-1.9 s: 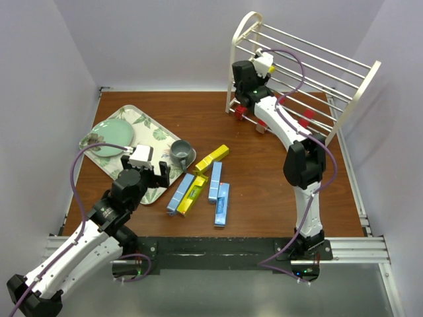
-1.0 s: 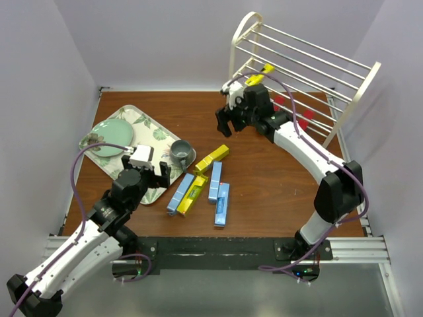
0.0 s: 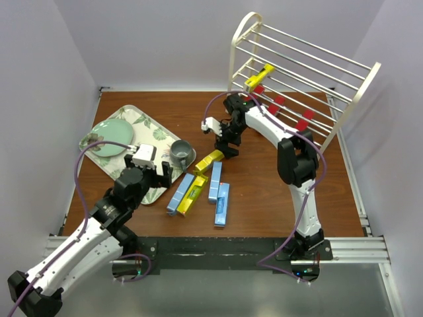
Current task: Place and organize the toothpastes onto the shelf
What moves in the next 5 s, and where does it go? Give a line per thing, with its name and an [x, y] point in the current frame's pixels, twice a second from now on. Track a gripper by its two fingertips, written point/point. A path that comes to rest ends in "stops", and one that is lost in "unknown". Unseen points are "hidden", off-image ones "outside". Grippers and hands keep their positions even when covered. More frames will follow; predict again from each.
yellow toothpaste box: [212, 160] [211, 161] [208, 161] [222, 161] [231, 137] hidden hidden [282, 78] [286, 80] [287, 85] [289, 92]
robot's right gripper: [226, 158]/[226, 143] [222, 161]/[220, 147] [230, 166]/[229, 158] [243, 169]/[243, 163] [242, 157]/[248, 153] [262, 131]/[271, 131] [264, 110]/[271, 112] [274, 101]/[281, 104] [276, 100]/[282, 103] [275, 105]/[282, 108] [276, 104]/[283, 108]

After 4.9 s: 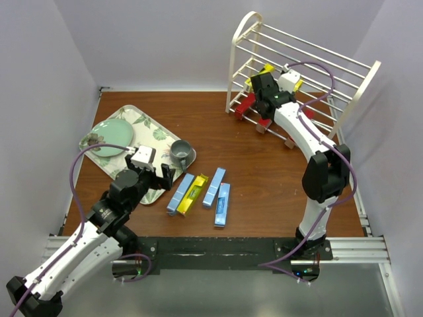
yellow toothpaste box: [192, 195] [192, 195] [192, 195] [192, 195] [192, 195] [192, 195] [192, 195] [194, 191] [196, 192] [197, 192] [200, 169]
robot's left gripper: [152, 163]/[174, 169] [152, 163]/[174, 169] [152, 163]/[174, 169] [152, 163]/[175, 169] [166, 169]/[186, 177] [182, 187]/[197, 193] [192, 183]/[204, 188] [193, 177]/[206, 182] [192, 176]/[206, 183] [200, 178]/[207, 181] [203, 159]/[211, 161]
robot's right gripper: [276, 104]/[283, 108] [276, 102]/[283, 106] [272, 100]/[284, 107] [265, 102]/[288, 110] [260, 129]/[284, 129] [259, 151]/[281, 148] [258, 152]/[280, 148] [257, 154]/[280, 149] [257, 154]/[279, 149] [256, 154]/[279, 149] [250, 153]/[271, 148]

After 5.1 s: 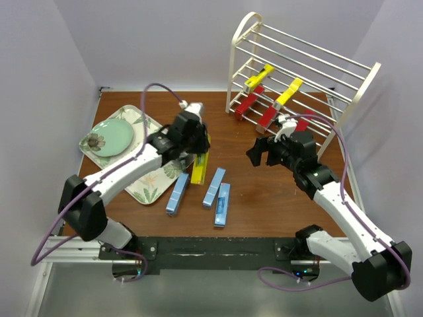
yellow toothpaste box: [201, 159] [214, 138] [218, 131] [225, 133] [236, 136] hidden [303, 103] [316, 96] [316, 105] stops
robot's left gripper: [201, 145]/[209, 146] [210, 124]/[216, 121] [214, 120]/[219, 115] [208, 124]/[222, 114] [155, 126]/[179, 120] [129, 155]/[155, 151] stops
robot's right gripper: [247, 153]/[267, 147] [217, 157]/[236, 148] [215, 155]/[229, 150] [220, 156]/[228, 153] [243, 151]/[252, 150] [281, 138]/[290, 139] [291, 121]/[299, 124] [302, 111]/[310, 114] [301, 117]/[308, 121] [303, 115]/[312, 120] [307, 114]/[314, 118]

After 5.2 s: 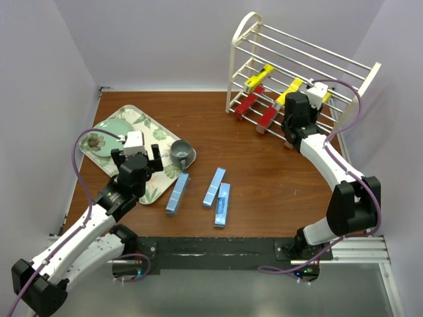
blue toothpaste box: [222, 205] [222, 205] [222, 205] [222, 205] hidden hidden hidden [237, 204] [237, 204] [241, 203] [247, 190]
robot's left gripper: [129, 156]/[155, 153] [130, 156]/[155, 153] [131, 155]/[156, 153] [132, 155]/[158, 152] [133, 155]/[159, 153] [136, 156]/[162, 155] [137, 156]/[162, 155] [138, 156]/[163, 155] stops
robot's right gripper: [308, 113]/[315, 116] [308, 112]/[320, 117] [297, 104]/[319, 111] [250, 137]/[275, 135] [218, 203]/[241, 198] [212, 216]/[233, 214] [229, 218]/[249, 217] [262, 192]/[283, 197] [239, 211]/[260, 206] [248, 214]/[269, 206] [264, 175]/[287, 175]

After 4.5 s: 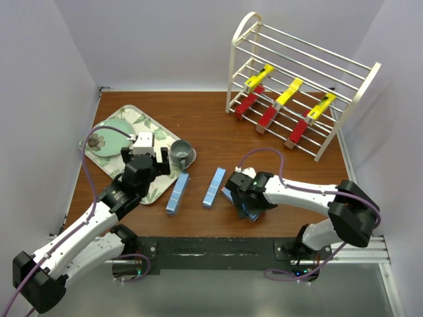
blue toothpaste box: [241, 203] [246, 190] [251, 182] [251, 183] [251, 182] [248, 174] [239, 150] [231, 126] [229, 119] [233, 105] [250, 59]
robot's left gripper: [140, 156]/[165, 156] [140, 156]/[165, 157] [178, 160]/[198, 171] [243, 166]/[255, 182] [245, 178]/[251, 187] [244, 175]/[249, 181] [226, 132]/[233, 130] [230, 134]/[235, 130] [231, 130]/[235, 125] [205, 119]/[221, 111] [138, 130]/[163, 126]
robot's right gripper: [246, 215]/[268, 208] [263, 180]/[286, 179] [265, 156]/[288, 158] [283, 160]/[307, 167] [289, 165]/[312, 174] [282, 163]/[304, 170] [249, 160]/[268, 161] [221, 149]/[241, 147] [226, 144]/[233, 144] [230, 136]/[238, 134] [243, 80]/[253, 81]

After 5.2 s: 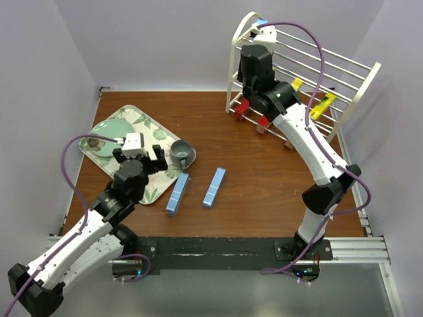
blue toothpaste box: [258, 41] [264, 36] [265, 35] hidden hidden hidden hidden [262, 41] stops
robot's left gripper: [136, 151]/[162, 149] [138, 156]/[163, 156] [138, 155]/[163, 155] [138, 155]/[163, 155] [138, 155]/[163, 155] [139, 155]/[164, 156] [139, 155]/[164, 156] [139, 155]/[164, 156] [151, 155]/[175, 159] [188, 172]/[207, 183] [206, 178]/[223, 188]
robot's right gripper: [247, 65]/[257, 66] [254, 56]/[262, 58] [256, 51]/[264, 54] [251, 51]/[265, 55] [248, 50]/[264, 55] [249, 46]/[265, 51] [244, 49]/[260, 53] [242, 48]/[259, 52] [249, 83]/[272, 85] [261, 140]/[285, 139] [262, 152]/[286, 150]

